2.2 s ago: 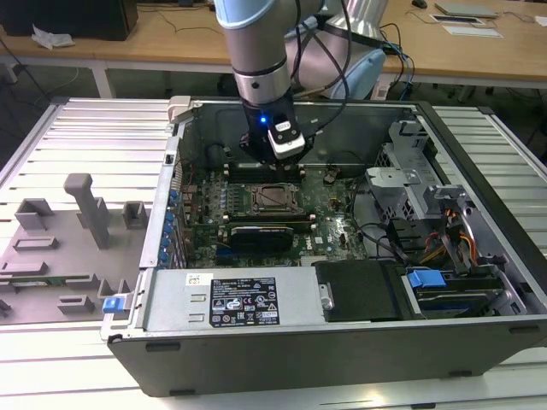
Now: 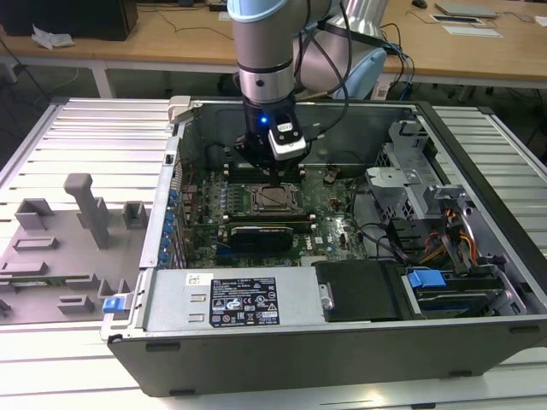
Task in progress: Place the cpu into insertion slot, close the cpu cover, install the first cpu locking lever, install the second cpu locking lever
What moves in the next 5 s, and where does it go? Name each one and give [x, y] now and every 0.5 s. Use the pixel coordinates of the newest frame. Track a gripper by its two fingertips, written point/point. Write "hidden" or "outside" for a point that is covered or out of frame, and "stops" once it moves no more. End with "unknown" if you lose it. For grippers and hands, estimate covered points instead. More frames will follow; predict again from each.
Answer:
gripper: [276, 183]/[276, 183] [276, 185]/[276, 185] [275, 185]/[275, 185] [275, 187]/[274, 187] [274, 193]/[273, 193] [274, 195]/[274, 195] [276, 195]/[275, 195] [276, 188]/[276, 188] [277, 183]/[277, 183] stops

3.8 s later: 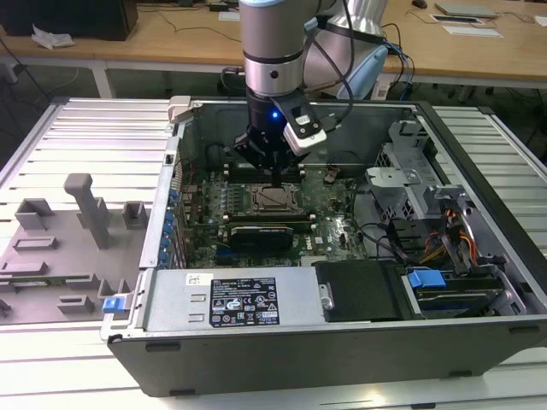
gripper: [277, 184]/[277, 184] [277, 183]/[277, 183] [277, 183]/[277, 183] [277, 183]/[277, 183] [277, 183]/[277, 183] [277, 184]/[277, 184] [278, 192]/[278, 192] [277, 196]/[277, 196] [273, 197]/[273, 197] [270, 199]/[270, 199] [269, 200]/[269, 200]

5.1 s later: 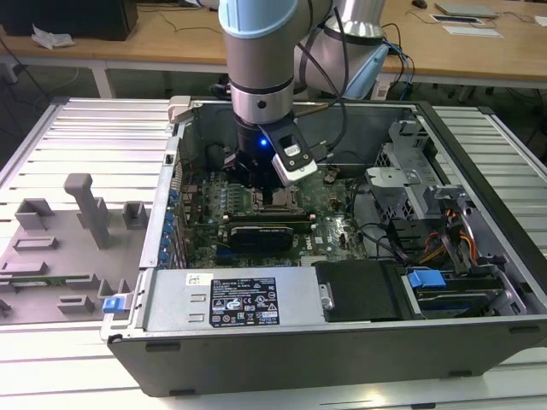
gripper: [269, 200]/[269, 200] [265, 201]/[265, 201] [264, 206]/[264, 206] [263, 206]/[262, 206] [262, 208]/[262, 208] [262, 209]/[262, 209] [262, 209]/[262, 209] [260, 209]/[260, 209] [258, 208]/[258, 208] [257, 210]/[256, 210] [254, 211]/[254, 211]

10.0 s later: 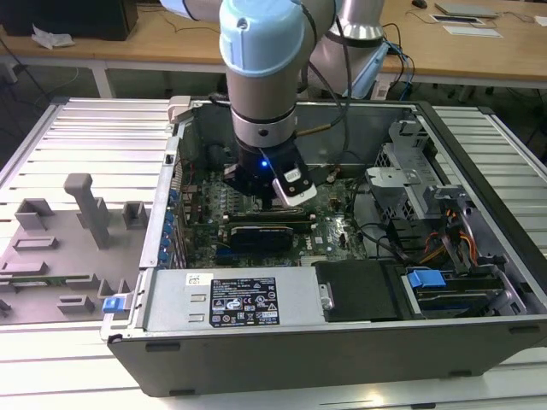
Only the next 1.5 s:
gripper: [267, 205]/[266, 205] [274, 205]/[274, 205] [276, 199]/[276, 199] [277, 194]/[277, 194]

